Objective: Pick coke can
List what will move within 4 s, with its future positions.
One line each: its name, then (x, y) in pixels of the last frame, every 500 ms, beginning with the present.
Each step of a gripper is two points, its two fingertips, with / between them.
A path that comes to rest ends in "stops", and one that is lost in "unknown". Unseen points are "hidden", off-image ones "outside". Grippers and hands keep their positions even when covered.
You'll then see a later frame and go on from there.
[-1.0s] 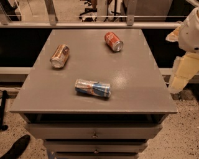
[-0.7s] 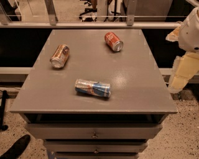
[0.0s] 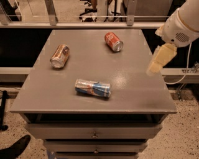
red coke can: (114, 42) (114, 42) (114, 42) (114, 42) (114, 42) (114, 41) (114, 40) (118, 38) (124, 37)
robot gripper: (150, 74)/(156, 33) (134, 62)/(145, 30) (116, 49)/(132, 25) (108, 45)/(124, 25) (103, 45)/(120, 26) (103, 46)/(118, 30) (107, 46)/(116, 35) (111, 44)/(119, 33) (118, 43)/(125, 32)

